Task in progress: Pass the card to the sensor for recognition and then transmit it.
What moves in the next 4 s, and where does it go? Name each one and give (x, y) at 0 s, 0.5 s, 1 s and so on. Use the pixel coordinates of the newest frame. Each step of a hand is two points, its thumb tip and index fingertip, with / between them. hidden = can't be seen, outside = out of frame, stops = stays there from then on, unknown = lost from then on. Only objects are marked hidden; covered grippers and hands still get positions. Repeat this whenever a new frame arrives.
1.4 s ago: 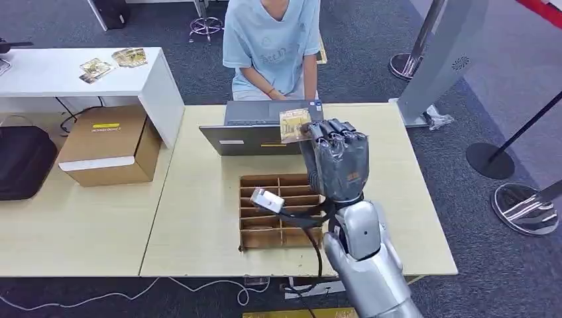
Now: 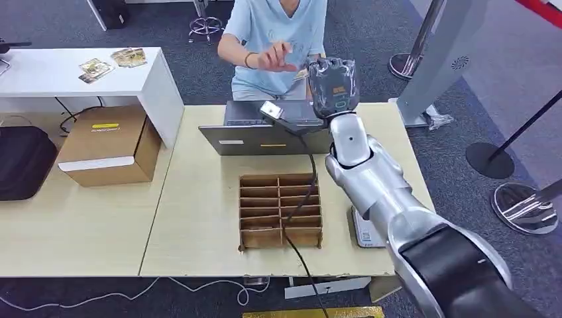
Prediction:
yellow picture card: (308, 73) (310, 74) (312, 75) (288, 72) (229, 65) (170, 59) (134, 55) stops
robot hand: (309, 72)/(312, 63) (314, 73)/(316, 61) (318, 76)/(320, 50) (339, 100)/(347, 61) (388, 149)/(412, 120) (437, 198)/(476, 179) (450, 232)/(488, 214) (410, 242)/(423, 212) (370, 253)/(357, 211)
human hand: (296, 69)/(290, 47) (303, 70)/(304, 59) (305, 72)/(310, 67) (282, 69)/(284, 65) (226, 60)/(224, 59) (170, 51)/(164, 52) (158, 54)/(152, 57) (211, 74)/(211, 80) (263, 94)/(271, 102)

